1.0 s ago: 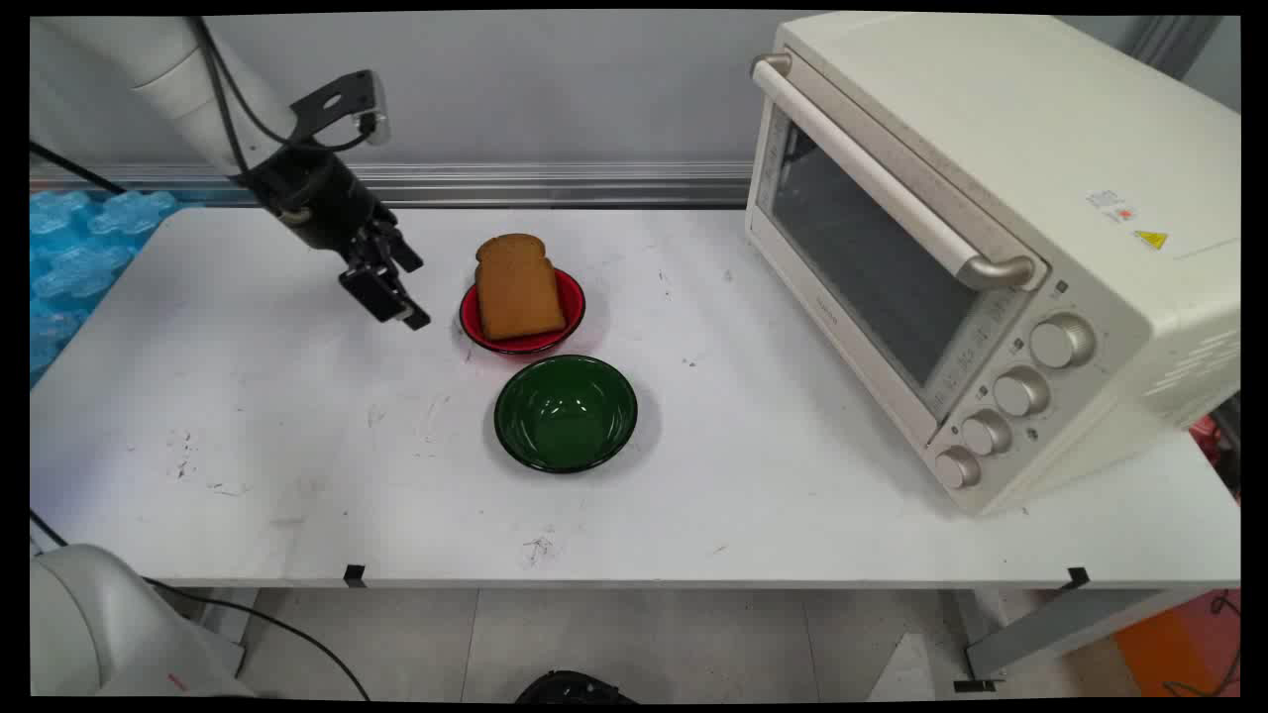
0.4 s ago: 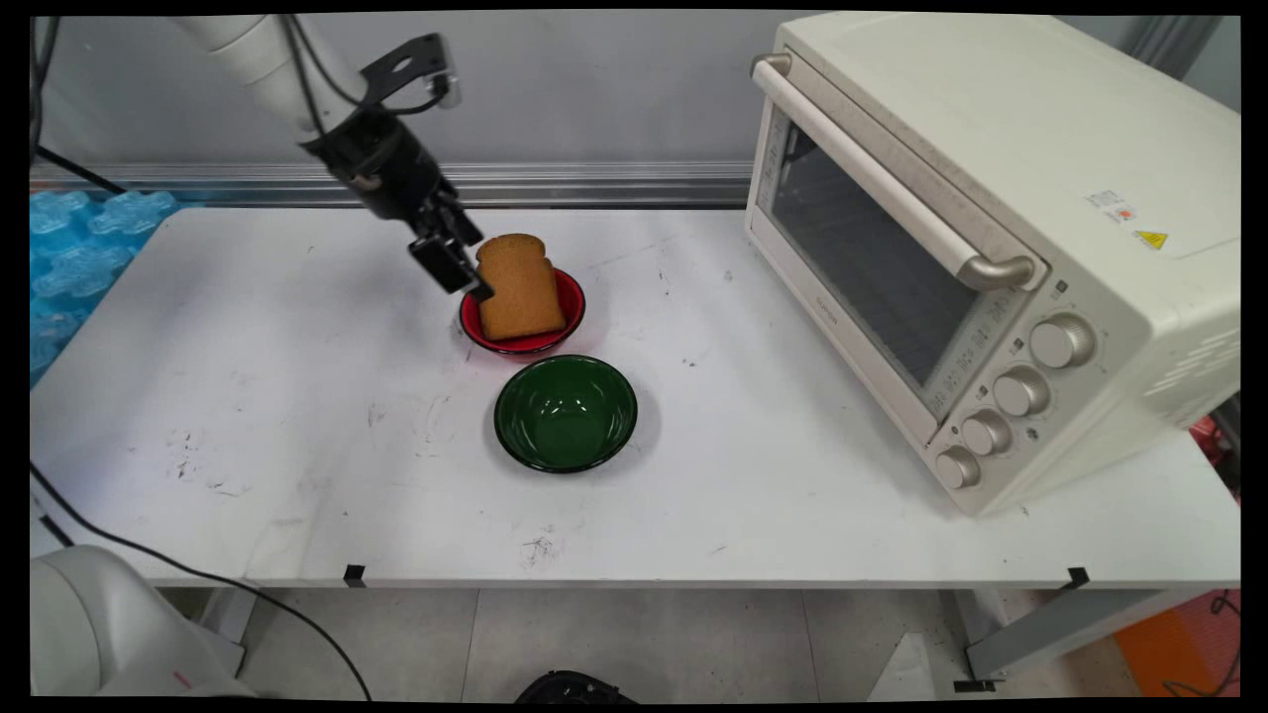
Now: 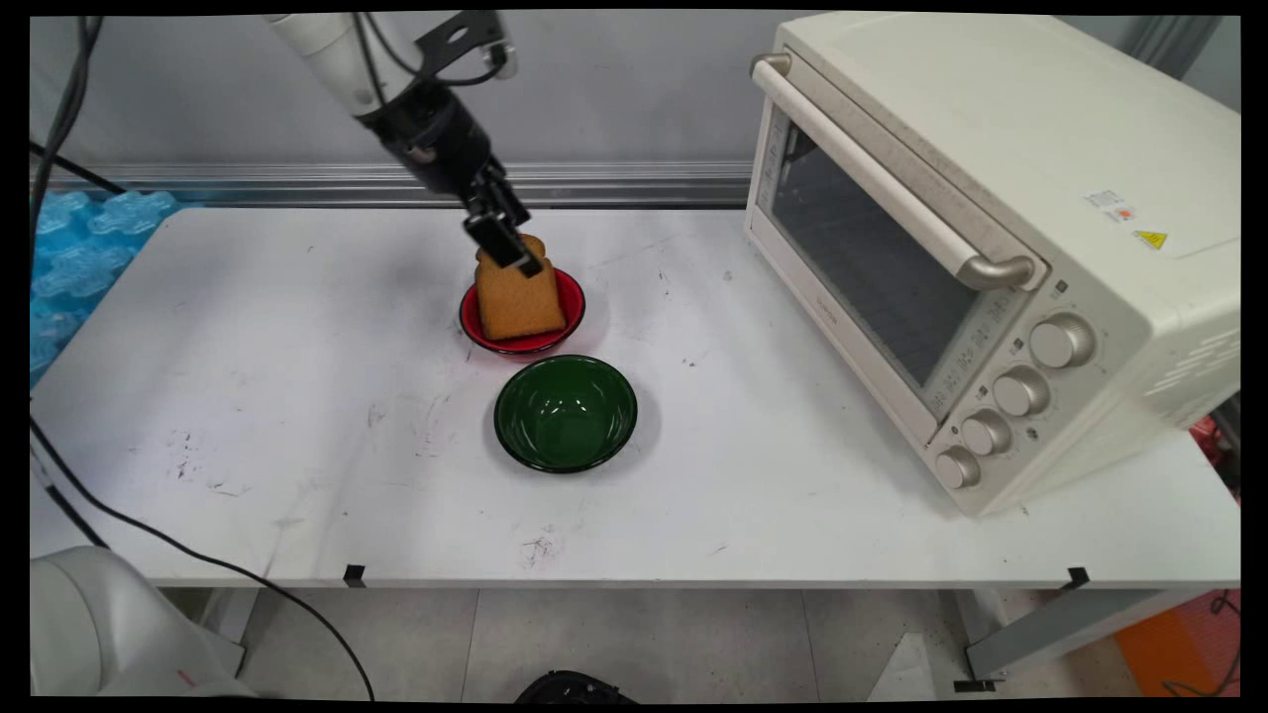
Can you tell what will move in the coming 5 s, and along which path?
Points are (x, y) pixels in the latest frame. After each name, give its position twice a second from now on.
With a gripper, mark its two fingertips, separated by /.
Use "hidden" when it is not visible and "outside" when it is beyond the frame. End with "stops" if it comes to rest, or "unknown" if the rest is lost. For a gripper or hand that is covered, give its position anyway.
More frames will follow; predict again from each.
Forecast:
black robot gripper: (535, 271)/(523, 220) (590, 233)/(582, 208) (642, 196)/(633, 181) (695, 156)/(690, 143) (740, 129)/(738, 117) (789, 101)/(787, 89) (819, 95)/(817, 81) (835, 108)/(835, 94) (842, 116)/(844, 102) (842, 122)/(846, 108) (835, 138)/(839, 126)

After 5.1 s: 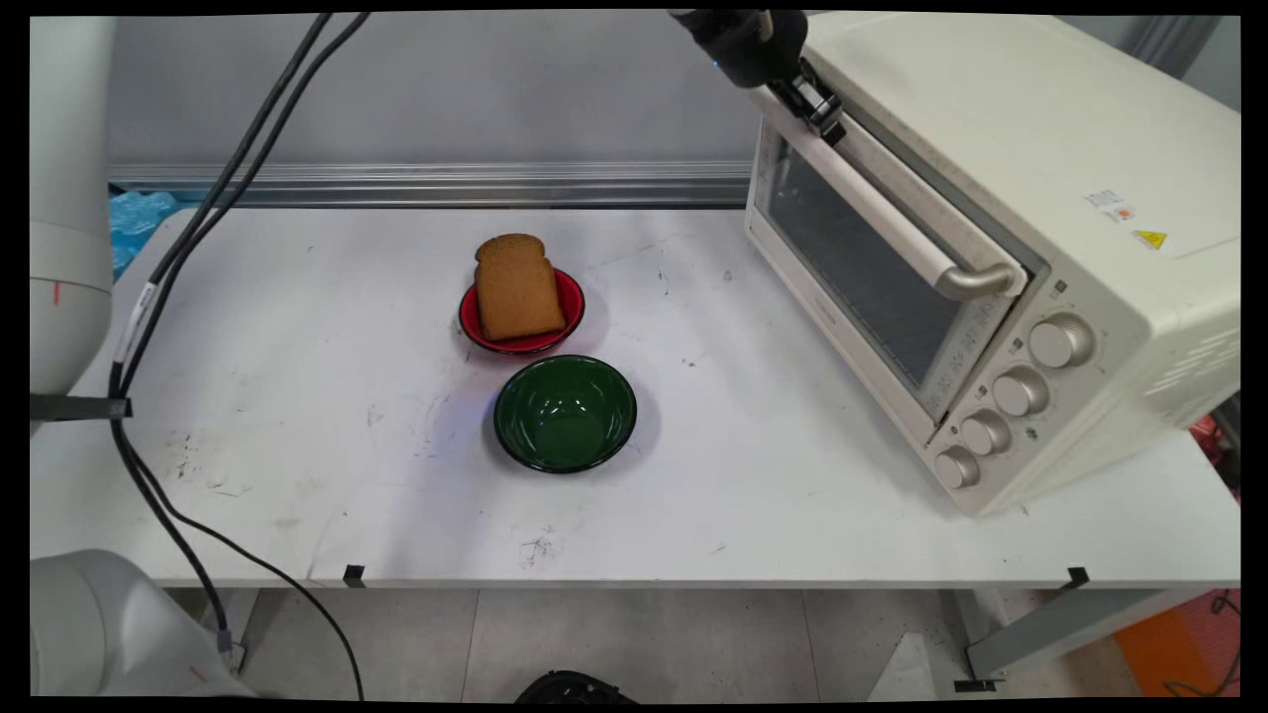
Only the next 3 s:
toaster oven door with handle: (870, 242) (859, 250) (841, 261) (819, 275) (796, 290) (774, 306) (755, 323)
black robot gripper: (834, 141)/(838, 129) (812, 161)/(816, 149) (780, 182)/(784, 170) (746, 208)/(750, 196) (713, 239)/(716, 227) (683, 271)/(685, 259) (656, 307)/(660, 295)

